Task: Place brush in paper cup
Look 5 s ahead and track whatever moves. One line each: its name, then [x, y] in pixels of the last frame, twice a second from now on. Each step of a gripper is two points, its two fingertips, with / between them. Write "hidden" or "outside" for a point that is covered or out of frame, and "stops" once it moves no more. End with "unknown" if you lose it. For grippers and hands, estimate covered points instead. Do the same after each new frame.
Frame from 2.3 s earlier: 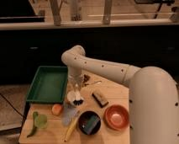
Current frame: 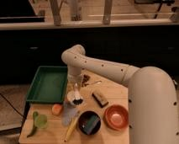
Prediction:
white dish brush with dark bristles: [77, 94] [76, 96] [74, 98] [74, 99] [74, 100] [76, 102] [83, 104] [87, 104] stops
white paper cup: [74, 98] [74, 98] [74, 98] [74, 98] [74, 98] [74, 97] [80, 97] [84, 96] [84, 95] [83, 96] [79, 99]
robot's right gripper: [77, 92]/[75, 92] [76, 93]/[74, 93] [74, 94]/[73, 95] [75, 95]/[71, 96] [80, 94]/[65, 97] [82, 94]/[63, 98] [82, 94]/[63, 98] [82, 94]/[63, 98] stops

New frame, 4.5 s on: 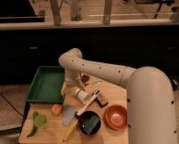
white paper cup: [83, 96] [79, 99] [77, 100] stops

